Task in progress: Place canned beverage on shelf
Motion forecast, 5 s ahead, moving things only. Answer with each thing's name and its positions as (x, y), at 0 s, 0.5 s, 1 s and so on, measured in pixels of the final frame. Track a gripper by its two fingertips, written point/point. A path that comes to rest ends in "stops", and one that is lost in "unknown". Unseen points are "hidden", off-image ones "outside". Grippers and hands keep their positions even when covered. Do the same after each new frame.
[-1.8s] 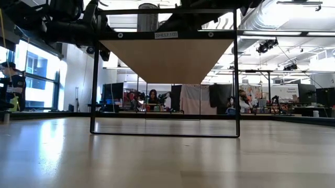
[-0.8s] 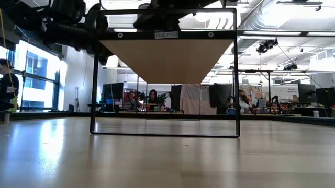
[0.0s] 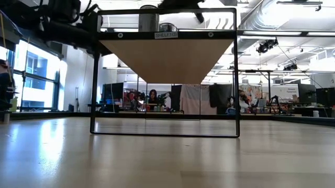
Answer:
robot's left gripper: (127, 49)/(127, 49) (137, 49)/(137, 49) (144, 48)/(144, 48) (144, 48)/(144, 48) (145, 48)/(145, 48) (146, 46)/(146, 46) (147, 43)/(147, 43) (137, 46)/(137, 46) (138, 45)/(138, 45) (140, 43)/(140, 43) (145, 47)/(145, 47)
robot's right gripper: (154, 13)/(154, 13) (176, 4)/(176, 4) (176, 5)/(176, 5) (176, 5)/(176, 5) (176, 5)/(176, 5) (175, 3)/(175, 3) stops

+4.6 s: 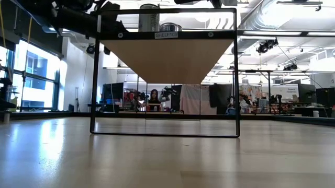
robot's left gripper: (141, 42)/(141, 42) (145, 48)/(145, 48) (132, 42)/(132, 42) (134, 34)/(134, 34) (143, 39)/(143, 39) (145, 39)/(145, 39) (145, 39)/(145, 39) (139, 13)/(139, 13) outside outside outside
robot's right gripper: (175, 2)/(175, 2) (175, 2)/(175, 2) (175, 2)/(175, 2) (176, 4)/(176, 4) (176, 6)/(176, 6) (176, 5)/(176, 5) (176, 5)/(176, 5) (181, 3)/(181, 3) outside outside outside

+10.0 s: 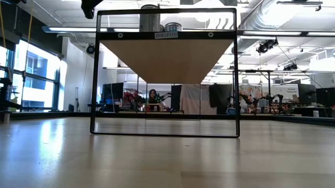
robot's left gripper: outside outside outside outside outside outside outside outside (178, 0)/outside outside outside

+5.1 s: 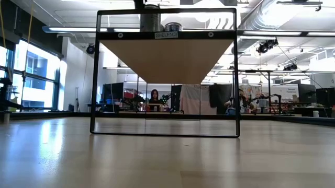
tall silver beverage can: hidden (167, 0) (177, 6) (179, 10) (180, 12) (184, 13) (187, 14) stops
robot's left gripper: outside outside (188, 6)/outside (188, 13)/(193, 0) (187, 16)/(193, 2) (190, 23)/(196, 10) (195, 32)/(202, 21) (193, 30)/(203, 16) (174, 16)/outside (150, 3)/outside (147, 0)/outside

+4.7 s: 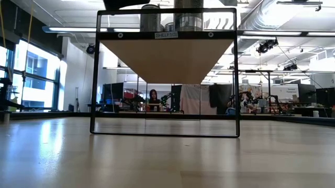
tall silver beverage can: (188, 15) (188, 15) (188, 15) (188, 15) (187, 16) (183, 18) (180, 21) (179, 22) (179, 24) stops
robot's left gripper: (150, 2)/outside outside outside outside stops
robot's right gripper: outside outside outside (192, 8)/(192, 8) (186, 17)/(186, 17) (181, 25)/(181, 25) (177, 31)/(177, 31) (175, 33)/(175, 33) (173, 34)/(173, 34) (171, 33)/(171, 33) (182, 20)/(182, 20)

